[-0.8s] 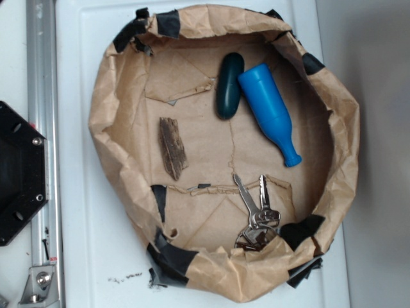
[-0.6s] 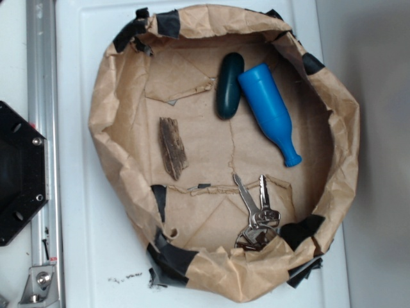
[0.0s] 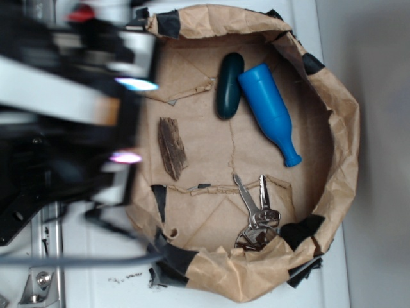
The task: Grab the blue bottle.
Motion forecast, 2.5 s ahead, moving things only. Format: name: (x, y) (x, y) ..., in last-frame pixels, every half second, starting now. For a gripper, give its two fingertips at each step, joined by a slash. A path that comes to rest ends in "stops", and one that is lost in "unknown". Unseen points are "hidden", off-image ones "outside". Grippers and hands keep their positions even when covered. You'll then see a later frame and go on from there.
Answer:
blue bottle: (268, 112) (266, 113) (256, 117) (248, 116) (236, 112) (250, 119)
dark green toy cucumber: (229, 85) hidden (219, 94) (210, 96) (180, 106) (180, 106)
black robot gripper: (157, 86)/(141, 157) (249, 88)/(223, 144) (262, 98)/(231, 135) (259, 106)/(237, 127) (247, 103)/(229, 127) (258, 104)/(242, 136)

